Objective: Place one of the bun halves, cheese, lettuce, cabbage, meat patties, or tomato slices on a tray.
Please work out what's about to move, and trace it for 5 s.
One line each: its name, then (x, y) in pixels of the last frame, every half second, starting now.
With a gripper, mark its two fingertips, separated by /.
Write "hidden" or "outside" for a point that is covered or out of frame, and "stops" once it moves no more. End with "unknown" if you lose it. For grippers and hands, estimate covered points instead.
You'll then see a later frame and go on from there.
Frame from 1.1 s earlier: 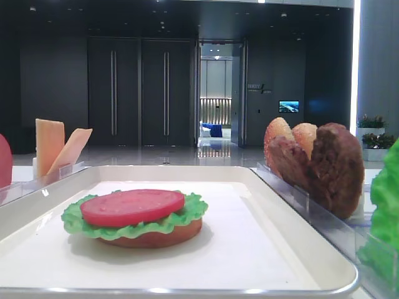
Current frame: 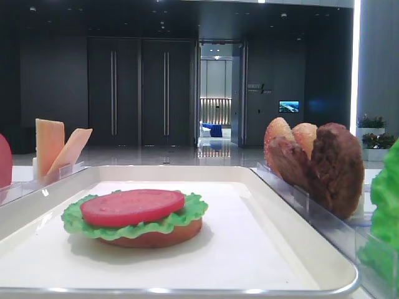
brown meat patty: (300, 173) (300, 173) (300, 173) (300, 173) (300, 173) (300, 173) (302, 173) (284, 159) (225, 115) (150, 63) (113, 85)
robot's right gripper: outside outside outside (260, 17)/(307, 29) (211, 72)/(258, 81) (221, 121)/(267, 125) (225, 144)/(266, 146) (272, 164)/(283, 163) (218, 73)/(229, 75) outside outside

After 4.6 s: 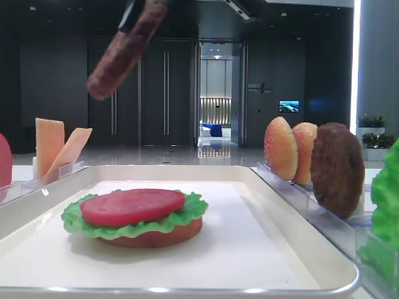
brown meat patty: (127, 49) (111, 90) (99, 129) (114, 153) (130, 165) (141, 172) (151, 189) stops
robot's right gripper: outside outside/(53, 4) (35, 73)/(49, 83) (69, 97)/(82, 106) (68, 112)/(81, 121) (82, 102)/(128, 134) (121, 24)/(181, 68) (334, 32)/(381, 40) outside outside outside

